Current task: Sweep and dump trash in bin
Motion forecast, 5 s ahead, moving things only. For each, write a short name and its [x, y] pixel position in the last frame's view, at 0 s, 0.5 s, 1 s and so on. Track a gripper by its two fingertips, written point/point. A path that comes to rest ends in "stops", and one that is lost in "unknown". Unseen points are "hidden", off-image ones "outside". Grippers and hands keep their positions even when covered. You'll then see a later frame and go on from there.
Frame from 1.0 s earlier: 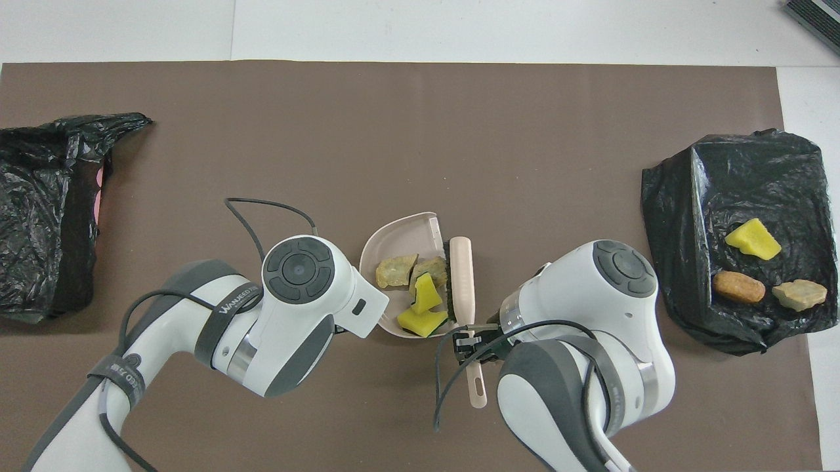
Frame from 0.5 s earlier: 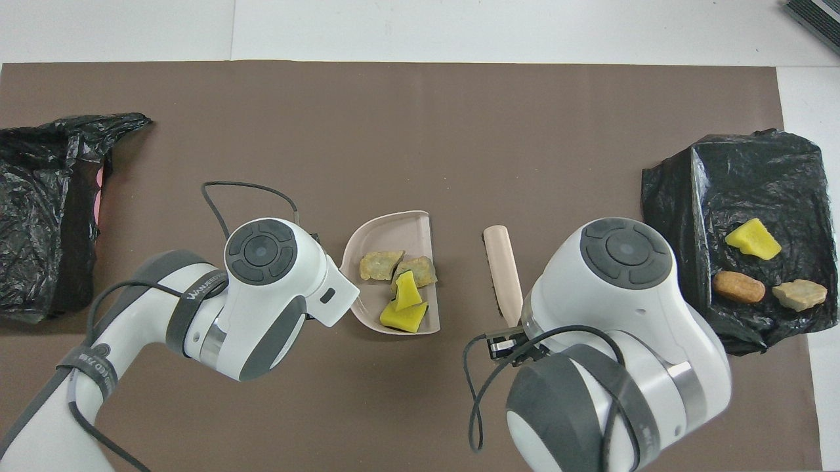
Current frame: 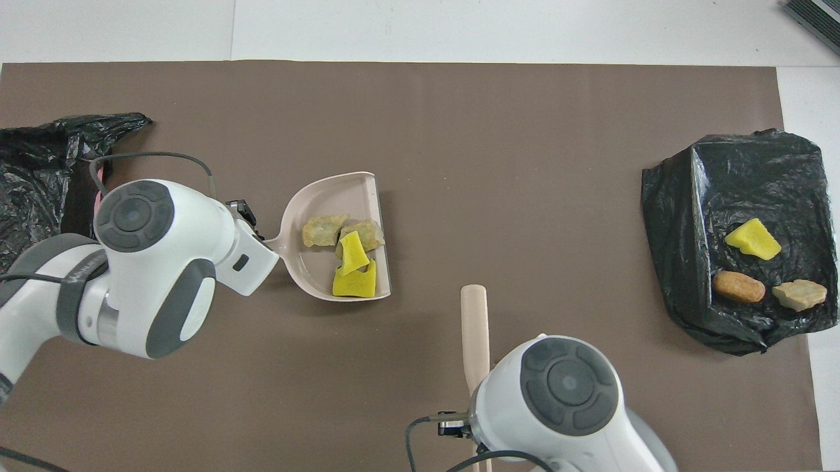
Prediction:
pale pink dustpan: [327, 237] [225, 212] [115, 186] [36, 184] [2, 196] hidden hidden hidden hidden [31, 167] [160, 141]
beige hand brush: [478, 378] [454, 402] [467, 413] [463, 417] [460, 411] stops
small yellow sponge piece: [352, 252] [247, 226] [133, 198] [41, 198] [3, 210] hidden hidden hidden hidden hidden hidden
large yellow-green sponge piece: [354, 281] [254, 257] [148, 233] [64, 232] [13, 242] [5, 244] [10, 244] [15, 252] stops
tan stone-like lump: [323, 231] [221, 202] [110, 180] [28, 180] hidden hidden hidden [3, 201] hidden hidden [3, 201]
greyish tan stone-like lump: [361, 236] [263, 209] [157, 181] [66, 178] [17, 192] [4, 205] [3, 217] [3, 226] stops
robot's left gripper: [263, 257]/[261, 240] [142, 230]/[140, 212] [33, 211]/[31, 193] outside outside outside outside outside outside outside [83, 162]/[78, 143]
robot's right gripper: [493, 428]/[476, 428] [462, 450]/[447, 450] [479, 459]/[464, 460] [475, 463]/[460, 464] [470, 453]/[456, 454] [478, 458]/[443, 461] [483, 424]/[432, 426] [534, 322]/[480, 319] [567, 262]/[507, 256] [655, 231]/[587, 223] [800, 232]/[724, 224]

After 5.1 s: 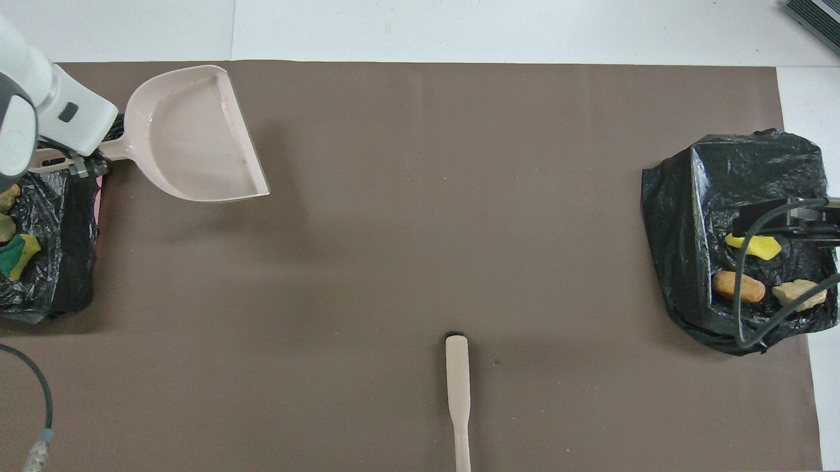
pale pink dustpan: [177, 138] [311, 140] [399, 158] [439, 172] [453, 180] [448, 183] stops
robot's left gripper: [102, 163]/[96, 145] [268, 186]/[255, 173] [382, 209]/[365, 203] [432, 218]/[415, 213] [452, 229]/[436, 226] [455, 225]/[426, 224] [435, 197]/[385, 199] [315, 161]/[255, 158] [175, 182]/[100, 175] [127, 209]/[49, 200] [83, 214]/[5, 205]
robot's right gripper: [814, 235]/[736, 226] [829, 243]/[752, 232] outside/[771, 244] stops

